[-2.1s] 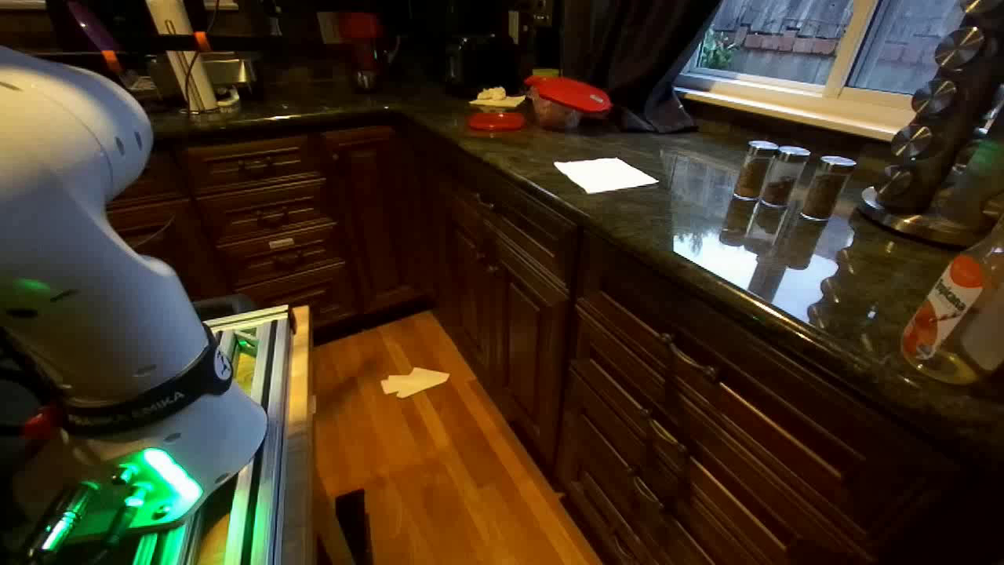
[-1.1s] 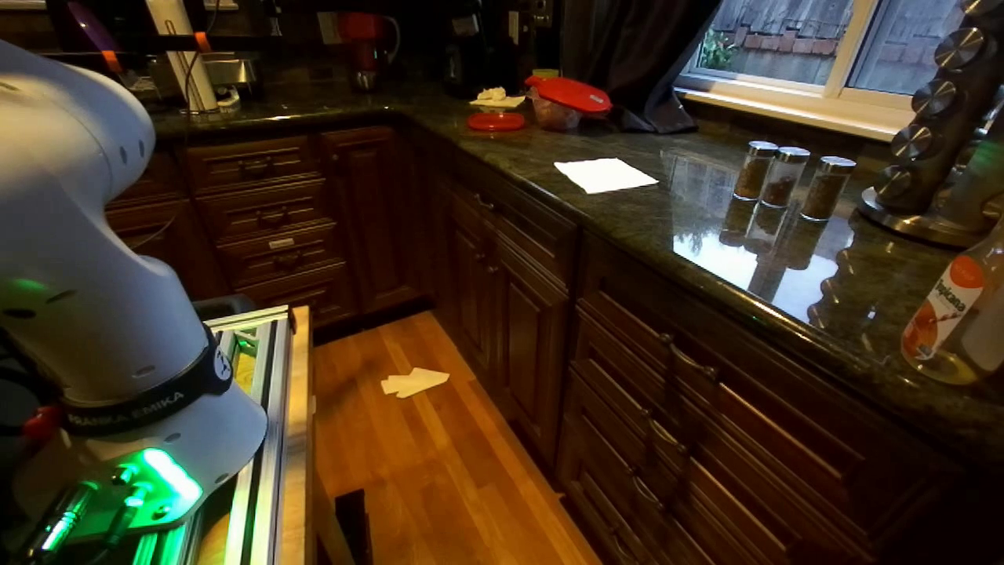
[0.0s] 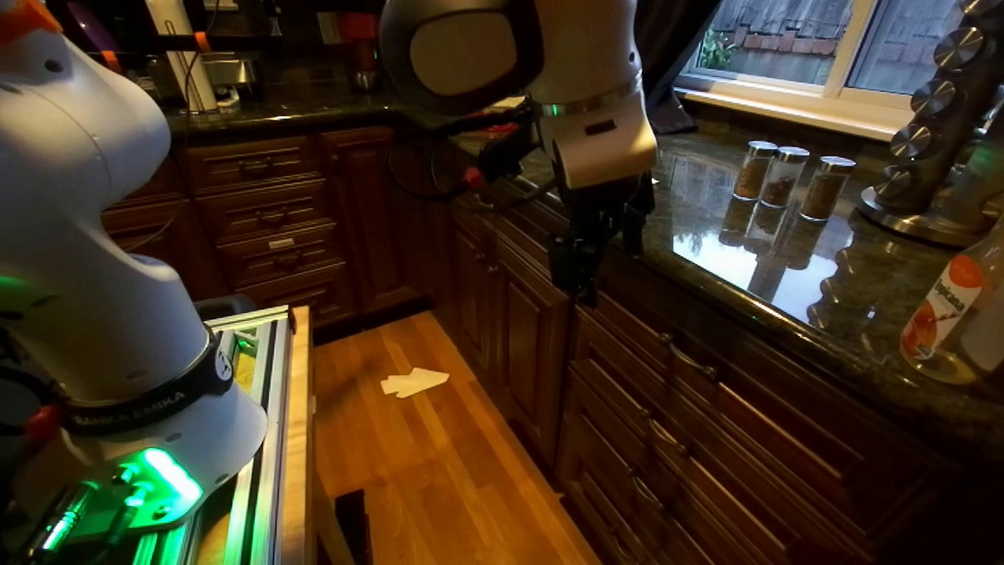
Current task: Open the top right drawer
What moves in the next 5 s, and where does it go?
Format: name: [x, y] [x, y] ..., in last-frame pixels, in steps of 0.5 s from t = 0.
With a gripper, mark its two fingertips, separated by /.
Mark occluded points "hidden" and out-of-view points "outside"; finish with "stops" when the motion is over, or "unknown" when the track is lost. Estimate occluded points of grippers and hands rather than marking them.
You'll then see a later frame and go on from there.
gripper: [591, 303]/[631, 255] [594, 310]/[635, 264] [602, 348]/[647, 304] [614, 361]/[662, 320] [630, 367]/[678, 329] [637, 384]/[683, 347] [641, 394]/[686, 359] [658, 387]/[686, 361] [667, 371]/[677, 362] [641, 375]/[642, 374] [637, 376]/[649, 366]

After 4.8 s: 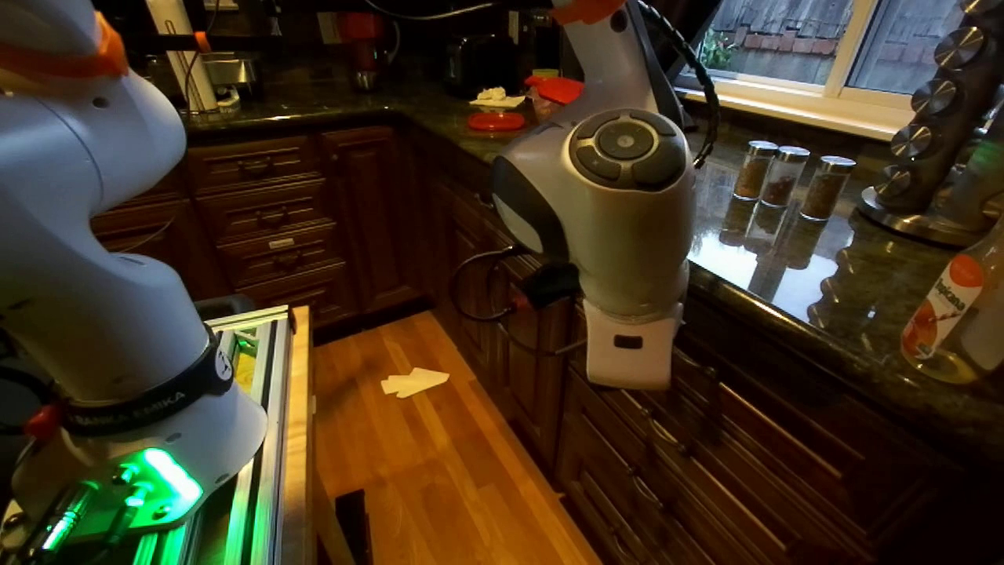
dark wooden cutlery drawer: [737, 381] [737, 381] [737, 381] [737, 381] [737, 382] [735, 384] [727, 392] [704, 407] [684, 416] [676, 419] [687, 415]
gripper: [635, 382]/[635, 381] [635, 365]/[664, 340] [629, 380]/[673, 334] [639, 396]/[680, 351] [643, 406]/[683, 363] [638, 405]/[680, 364] [603, 417]/[651, 379] [547, 442]/[602, 402] [491, 471]/[551, 428] [479, 482]/[540, 436] [548, 474]/[609, 407]

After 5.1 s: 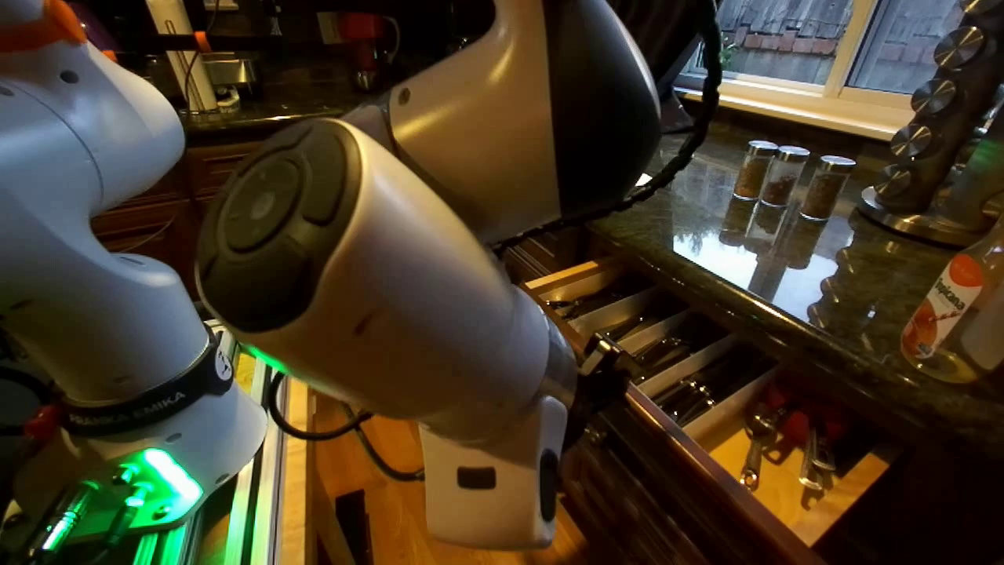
dark wooden cutlery drawer: [689, 414] [701, 409] [714, 402] [725, 393] [733, 388] stops
gripper: [553, 471]/[613, 402] [594, 395]/[624, 317] [655, 334]/[644, 270] [702, 351]/[668, 293] [713, 370]/[677, 311] [653, 386]/[647, 323] [642, 363]/[657, 304] [656, 351]/[679, 292] [650, 357]/[684, 305] [650, 350]/[691, 305] [649, 353]/[694, 312]

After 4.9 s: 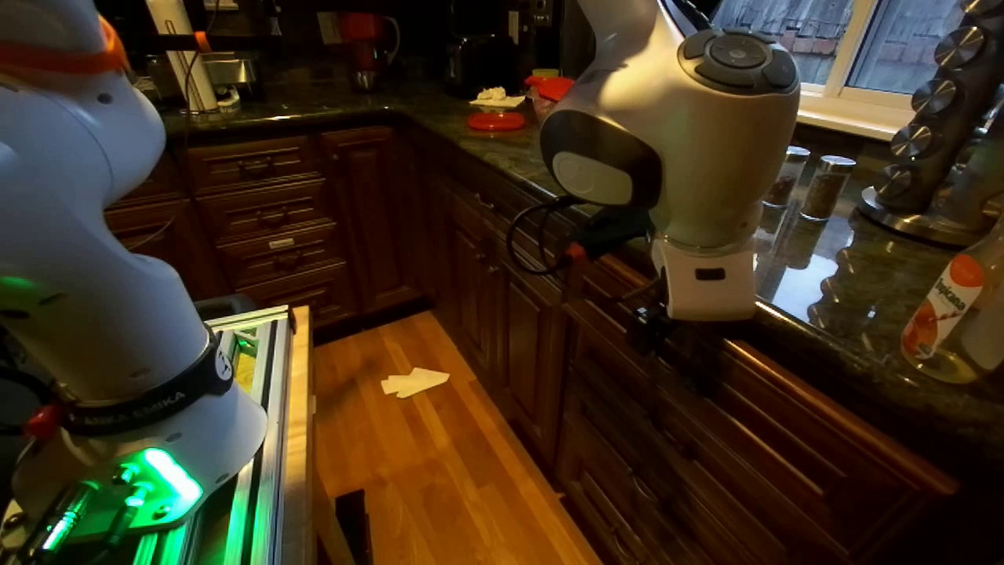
dark wooden cutlery drawer: [733, 388] [733, 388] [733, 388] [733, 388] [731, 389] [724, 394] [713, 402] [699, 410] [678, 417] [655, 423] [634, 427]
gripper: [650, 352]/[695, 310] [648, 354]/[695, 313] [647, 352]/[695, 312] [645, 351]/[693, 310] [642, 356]/[688, 313] [626, 369]/[672, 330] [604, 388]/[652, 351] [568, 402]/[617, 365] [506, 414]/[563, 374] [449, 431]/[512, 386] [402, 446]/[471, 393]

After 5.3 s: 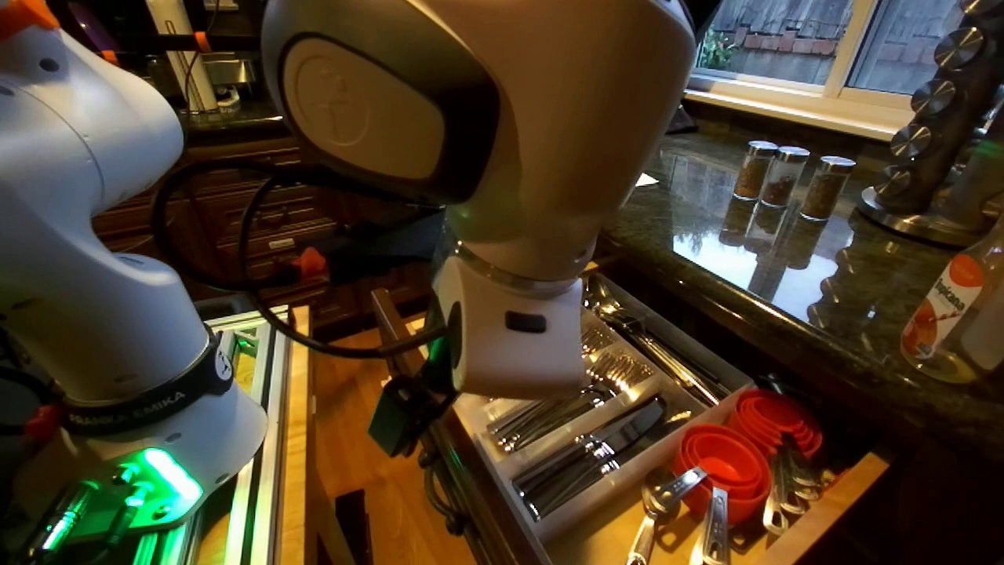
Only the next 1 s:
gripper: [404, 447]/[470, 388] [465, 421]/[502, 351] [529, 363]/[529, 306]

